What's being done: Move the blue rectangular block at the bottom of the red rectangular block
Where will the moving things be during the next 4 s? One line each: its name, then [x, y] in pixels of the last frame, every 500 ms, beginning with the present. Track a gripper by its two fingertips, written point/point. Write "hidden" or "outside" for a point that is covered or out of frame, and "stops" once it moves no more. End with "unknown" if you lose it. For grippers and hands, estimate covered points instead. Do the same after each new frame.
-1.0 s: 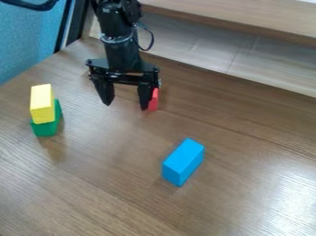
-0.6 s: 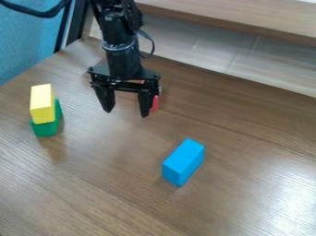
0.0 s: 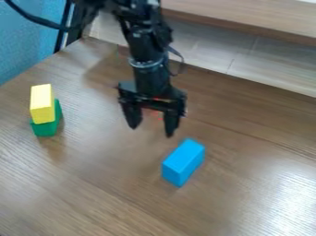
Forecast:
blue rectangular block: [183, 162] [183, 162] [183, 162] [183, 162] [181, 161] [152, 141] [116, 123] [106, 133] [106, 138]
black robot gripper: [133, 129]/[169, 137] [154, 145]/[191, 157] [157, 150]/[194, 163] [158, 161]/[194, 175] [164, 163]/[192, 174] [139, 144]/[164, 152] [103, 128]/[128, 133] [94, 138]/[118, 143] [90, 143]/[123, 148]

